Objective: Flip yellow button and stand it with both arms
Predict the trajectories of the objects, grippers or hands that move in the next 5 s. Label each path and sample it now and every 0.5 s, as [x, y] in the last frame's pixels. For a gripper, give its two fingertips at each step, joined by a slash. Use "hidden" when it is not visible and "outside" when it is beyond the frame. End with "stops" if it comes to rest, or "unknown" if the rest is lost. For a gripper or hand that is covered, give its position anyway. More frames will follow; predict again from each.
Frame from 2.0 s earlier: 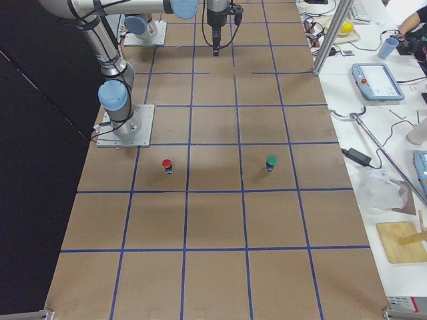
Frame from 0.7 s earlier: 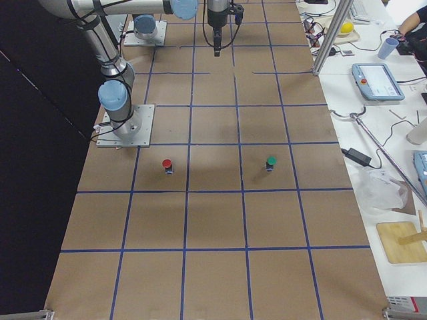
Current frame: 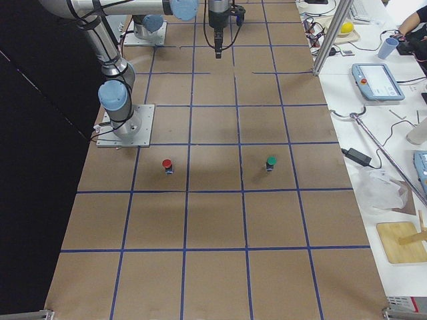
robot's left gripper: outside/[221, 5] [219, 3]/[218, 9] [219, 5]/[218, 11] [219, 7]/[219, 11] [221, 6]/[221, 8] [224, 10]/[224, 10] [231, 20]/[232, 18] [235, 23]/[235, 19] [237, 18]/[238, 12] [235, 15]/[235, 8] [234, 13]/[233, 5]
robot's right gripper: [219, 46]/[218, 58] [219, 47]/[218, 60] [220, 48]/[219, 61] [220, 48]/[219, 61] [220, 48]/[219, 61] [221, 48]/[219, 61] [225, 42]/[215, 55] [234, 33]/[218, 43] [241, 28]/[222, 36] [249, 24]/[231, 34] [250, 19]/[232, 29]

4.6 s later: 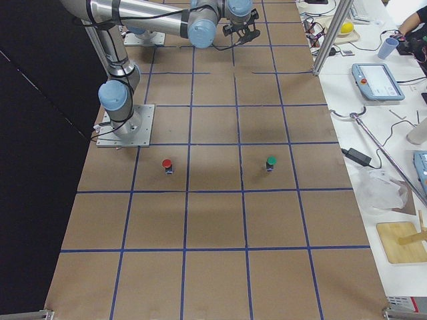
robot's left gripper: [235, 14]/[235, 7] [234, 12]/[233, 4] [233, 11]/[233, 3] [233, 11]/[232, 3] [233, 11]/[232, 3] [232, 10]/[232, 3] [232, 10]/[232, 3] [232, 10]/[232, 2] [233, 14]/outside [234, 14]/outside [241, 17]/[243, 8]
robot's right gripper: [250, 24]/[232, 33] [249, 18]/[232, 28] [250, 12]/[232, 22] [247, 8]/[229, 17] [246, 7]/[228, 16] [244, 8]/[229, 15] [241, 9]/[231, 14] [240, 9]/[232, 13] [241, 9]/[233, 13] [246, 26]/[238, 31] [244, 66]/[239, 73]

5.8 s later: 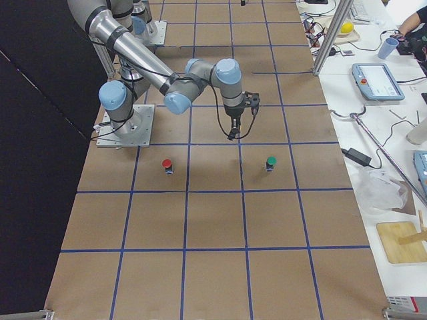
yellow push button: [233, 134] [231, 151] [229, 158] [227, 160] [224, 161] [223, 162] stops
robot's left gripper: [240, 2]/[244, 8] outside/[238, 3] outside stops
robot's right gripper: [239, 124]/[238, 132] [235, 143]/[235, 150] [233, 151]/[233, 159] [230, 152]/[231, 160] [227, 155]/[227, 163] [226, 156]/[226, 164] [225, 155]/[225, 163] [225, 154]/[225, 164] [223, 151]/[223, 166] [225, 142]/[222, 161] [235, 118]/[232, 136]

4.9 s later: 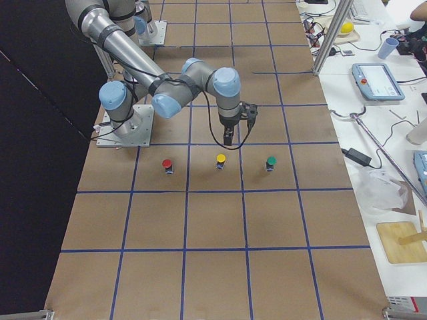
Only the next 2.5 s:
robot's right gripper: [233, 126]/[229, 144] [240, 78]/[235, 94] [226, 51]/[225, 64] [223, 49]/[221, 61] [220, 41]/[219, 54] [221, 42]/[220, 56]

